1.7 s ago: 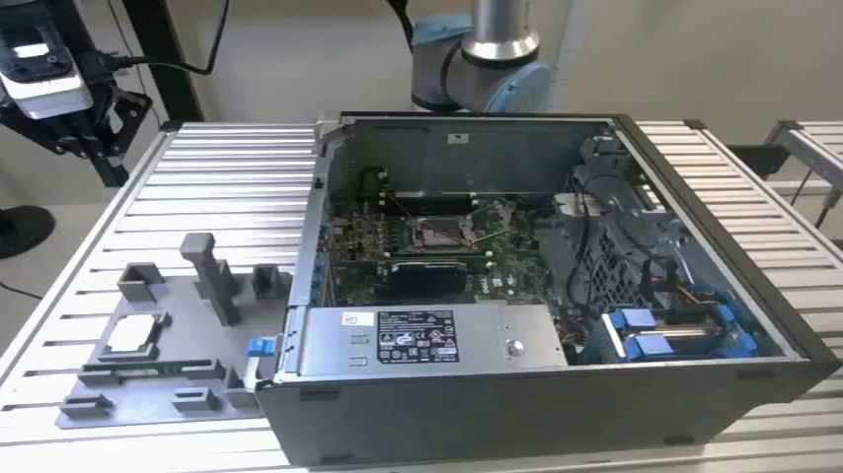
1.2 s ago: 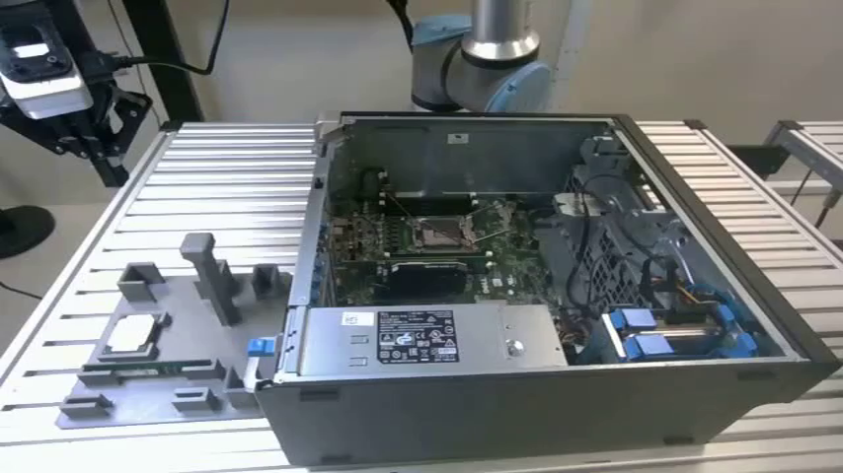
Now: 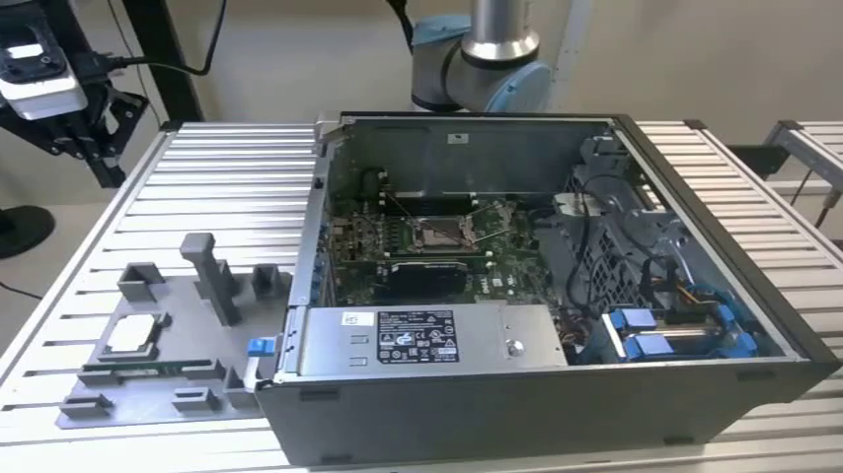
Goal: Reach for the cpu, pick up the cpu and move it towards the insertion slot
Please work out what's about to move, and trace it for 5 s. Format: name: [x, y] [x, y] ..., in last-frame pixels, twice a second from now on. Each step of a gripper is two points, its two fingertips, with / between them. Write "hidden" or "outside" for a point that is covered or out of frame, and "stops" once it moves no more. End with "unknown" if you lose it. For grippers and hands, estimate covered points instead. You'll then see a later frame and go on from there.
gripper: [114, 183]/[114, 183] [101, 191]/[101, 191] [94, 200]/[94, 200] [94, 201]/[94, 201] [135, 190]/[39, 192] [135, 191]/[38, 192] [135, 191]/[38, 193] [136, 194]/[40, 195] [138, 197]/[42, 199] [140, 202]/[45, 204] [142, 207]/[49, 209]

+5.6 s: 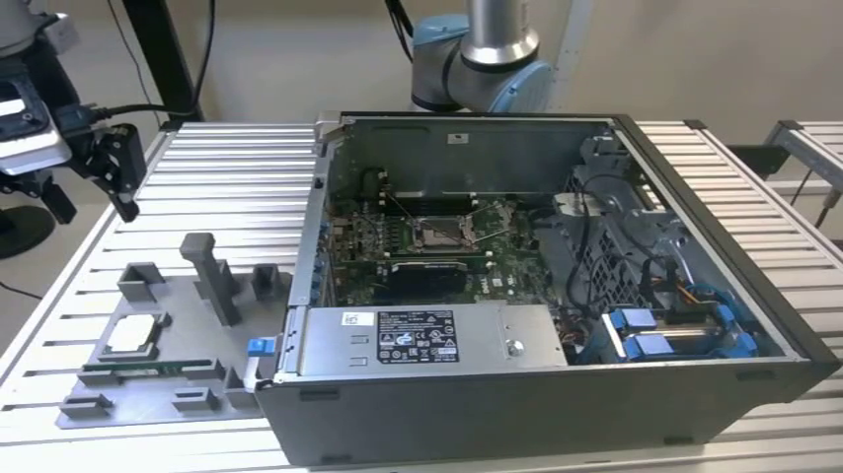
gripper: [143, 210]/[51, 212] [144, 212]/[52, 214] [146, 214]/[54, 217] [147, 218]/[57, 220] [149, 221]/[59, 223] [151, 224]/[62, 227] [151, 229]/[63, 231] [151, 233]/[63, 236] [152, 237]/[65, 239] [153, 241]/[67, 243] [154, 244]/[69, 247]

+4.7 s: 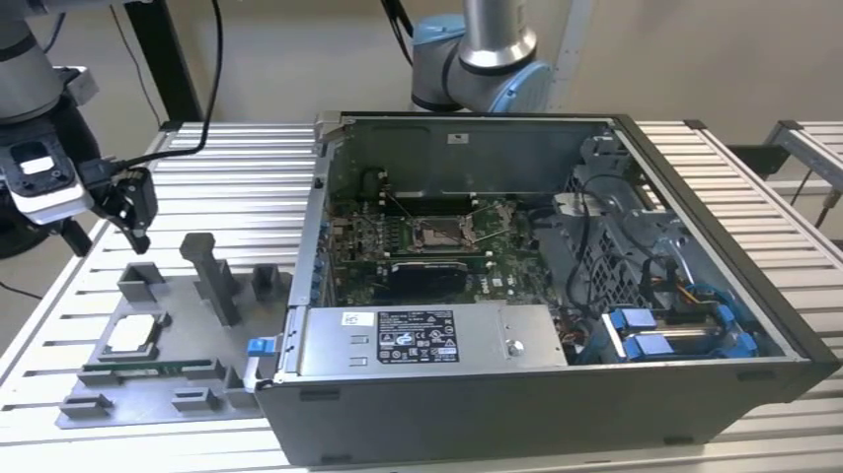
gripper: [153, 242]/[67, 245] [155, 246]/[70, 248] [155, 250]/[71, 253] [154, 259]/[70, 262] [154, 269]/[70, 273] [155, 279]/[71, 282] [156, 286]/[73, 290] [158, 292]/[76, 296] [161, 297]/[79, 301] [161, 302]/[81, 306] [162, 306]/[82, 310]

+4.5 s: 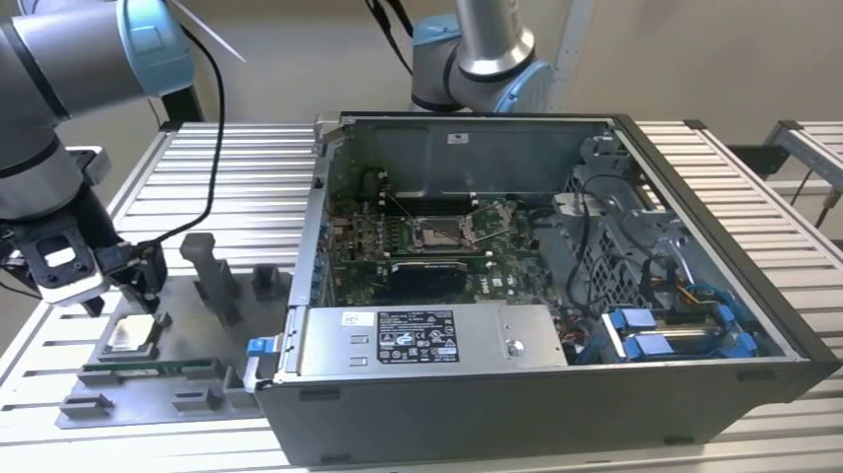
gripper: [161, 302]/[81, 306] [162, 306]/[82, 310] [163, 311]/[84, 315] [164, 315]/[85, 319] [164, 318]/[86, 322] [165, 320]/[86, 325] stops

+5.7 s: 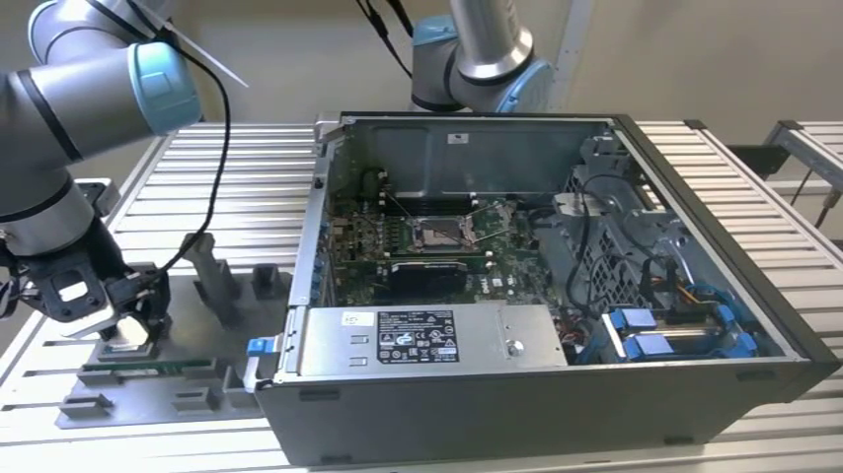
silver square CPU: [128, 332] [128, 332] [126, 330] [120, 323] [115, 316] [110, 309] [105, 303] [100, 297] [95, 292] [91, 288] [87, 283]
gripper: [133, 333]/[133, 333] [133, 333]/[133, 333] [133, 333]/[133, 333] [129, 327]/[129, 327] [122, 318]/[122, 318] [117, 311]/[117, 311] [113, 306]/[113, 306] [110, 302]/[110, 302] [105, 295]/[105, 295] [101, 290]/[101, 290] [98, 285]/[98, 285]

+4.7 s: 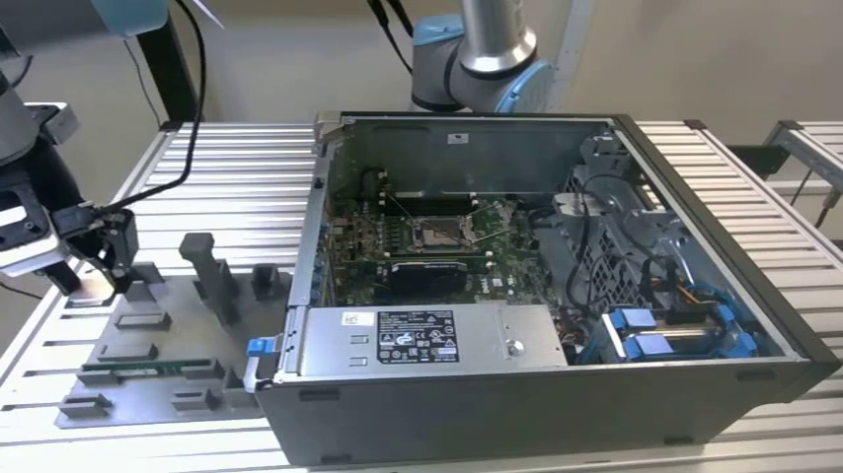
silver square CPU: [90, 286] [84, 281] [79, 275] [74, 269] [67, 260] [58, 249] [49, 238] [40, 226] [32, 218] stops
gripper: [100, 288]/[100, 288] [96, 283]/[96, 283] [93, 278]/[93, 278] [88, 271]/[88, 271] [82, 263]/[82, 263] [74, 253]/[74, 253] [65, 241]/[65, 241] [57, 230]/[57, 230] [50, 220]/[50, 220] stops

